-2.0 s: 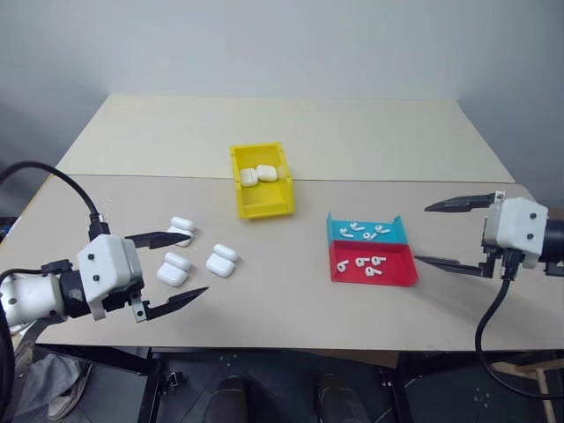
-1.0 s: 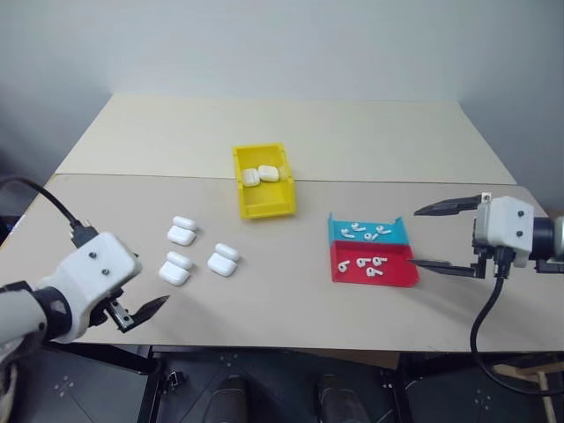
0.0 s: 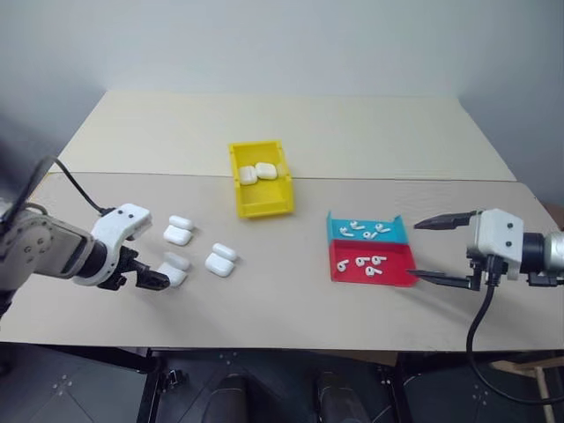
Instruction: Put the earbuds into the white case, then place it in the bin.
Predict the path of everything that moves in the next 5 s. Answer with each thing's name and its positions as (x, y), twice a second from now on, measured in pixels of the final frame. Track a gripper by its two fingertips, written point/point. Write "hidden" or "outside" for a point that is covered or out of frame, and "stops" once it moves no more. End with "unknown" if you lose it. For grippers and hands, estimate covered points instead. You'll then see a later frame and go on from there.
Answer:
white earbud charging case: (175, 269) (175, 269) (175, 269) (175, 269) (175, 269) (177, 266) (203, 264) (235, 262) (268, 259) (272, 272) (276, 275)
left gripper: (143, 264)/(169, 284) (161, 263)/(190, 282) (163, 263)/(192, 281) (160, 267)/(189, 286) (164, 266)/(194, 284) (164, 268)/(188, 280) (193, 262)/(215, 280) (230, 255)/(250, 280) (267, 249)/(285, 280) (272, 256)/(288, 295) (275, 258)/(292, 297)
right gripper: (413, 226)/(406, 271) (409, 233)/(400, 275) (411, 234)/(401, 276) (410, 233)/(399, 275) (409, 234)/(397, 277) (410, 235)/(398, 278) (402, 239)/(395, 279) (394, 243)/(393, 282) (386, 248)/(391, 284) (372, 259)/(374, 283) (374, 261)/(376, 277)

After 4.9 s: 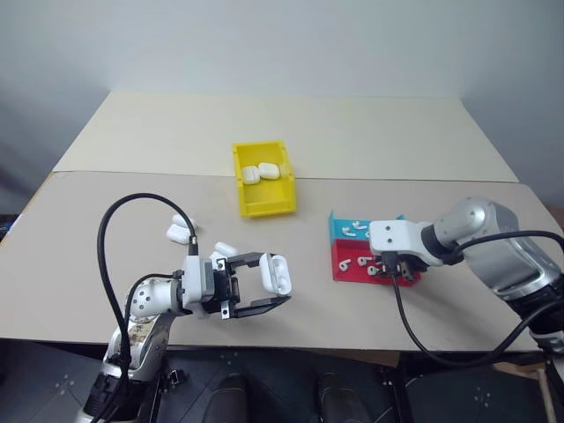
white earbud charging case: (276, 275) (278, 276) (278, 276) (277, 275) (280, 258) (294, 250) (300, 252) (302, 255) stops
white earbud: (373, 271) (373, 271) (373, 271) (374, 270) (365, 232) (346, 191) (335, 202) (328, 221) (322, 232) (312, 240) (311, 241)
left gripper: (275, 257)/(292, 297) (277, 259)/(293, 298) (277, 259)/(293, 298) (276, 259)/(291, 296) (279, 241)/(296, 281) (293, 231)/(312, 275) (300, 232)/(318, 279) (303, 234)/(320, 286) stops
right gripper: (375, 260)/(376, 277) (372, 263)/(373, 278) (373, 264)/(373, 278) (373, 266)/(374, 275) (363, 227)/(361, 239) (341, 184)/(337, 200) (328, 194)/(326, 212) (319, 212)/(321, 233) (313, 223)/(315, 243) (304, 231)/(307, 250) (303, 233)/(305, 252)

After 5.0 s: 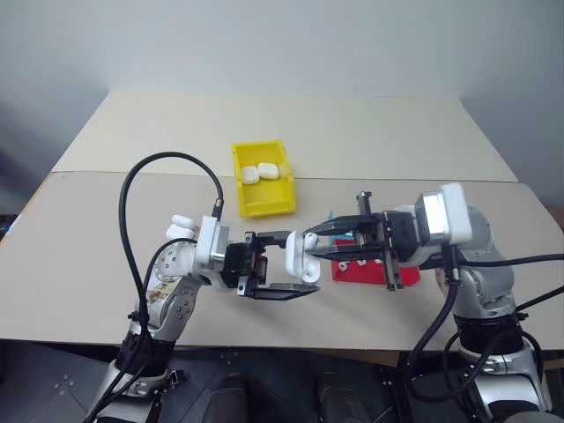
white earbud charging case: (303, 257) (304, 260) (277, 279) (280, 283) (283, 285) (282, 288) (281, 289) (280, 288) (282, 288) (283, 286) (285, 284)
white earbud: (311, 241) (313, 249) (284, 268) (285, 272) (288, 274) (286, 277) (285, 278) (284, 277) (286, 277) (288, 275) (290, 273)
white earbud: hidden hidden (382, 229) (382, 229) (378, 227) (377, 226) (377, 226) (377, 226) (377, 226) (377, 219) (377, 209)
left gripper: (304, 236)/(320, 288) (305, 239)/(321, 290) (279, 259)/(291, 305) (281, 265)/(296, 308) (283, 268)/(299, 309) (282, 271)/(297, 312) (281, 271)/(296, 313) (280, 271)/(295, 312) (282, 271)/(297, 312) (283, 269)/(299, 310) (285, 267)/(301, 308)
right gripper: (303, 233)/(305, 252) (303, 229)/(308, 258) (364, 199)/(363, 222) (368, 206)/(369, 222) (373, 215)/(373, 229) (374, 218)/(374, 232) (374, 219)/(374, 232) (373, 220)/(374, 232) (373, 222)/(374, 231) (374, 215)/(374, 223) (375, 206)/(374, 214)

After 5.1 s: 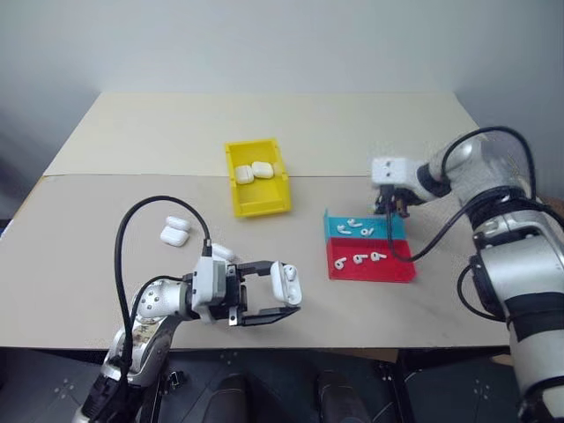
white earbud charging case: (285, 284) (297, 263) (310, 251) (318, 249) (321, 249) (323, 249) (323, 249) (320, 248) (323, 241) (323, 244) (324, 247)
white earbud: (291, 272) (302, 252) (315, 240) (323, 239) (327, 237) (329, 238) (329, 238) (325, 239) hidden hidden hidden
white earbud: (377, 207) (379, 183) (360, 210) (340, 239) (329, 249) (330, 251) (330, 255) (326, 257) (329, 251) (328, 254) hidden
left gripper: (285, 266)/(301, 308) (296, 246)/(313, 289) (309, 234)/(325, 279) (317, 232)/(332, 277) (319, 230)/(334, 277) (321, 231)/(336, 278) (321, 231)/(336, 278) (319, 231)/(333, 274) (321, 225)/(335, 266) stops
right gripper: (375, 204)/(375, 212) (375, 180)/(372, 191) (356, 204)/(353, 218) (338, 232)/(335, 247) (326, 242)/(323, 258) (328, 244)/(325, 259) (326, 245)/(324, 263) (334, 243)/(333, 260) (297, 226)/(296, 231) (293, 237)/(292, 241) (306, 235)/(305, 240)

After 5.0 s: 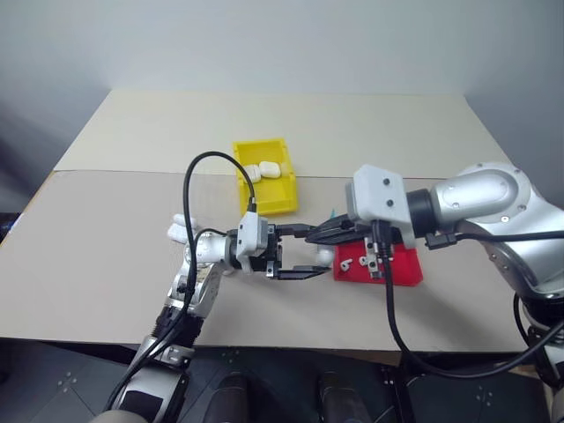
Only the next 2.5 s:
white earbud charging case: (324, 247) hidden hidden hidden hidden (271, 197)
left gripper: (319, 228)/(331, 269) (296, 213)/(313, 238) (273, 198)/(295, 207) (246, 187)/(283, 189) (213, 178)/(250, 195) (183, 178)/(220, 209)
right gripper: (306, 235)/(305, 240) (334, 209)/(333, 213) (361, 183)/(362, 187) (385, 176)/(386, 179) (420, 212)/(420, 215) (454, 242)/(454, 245)

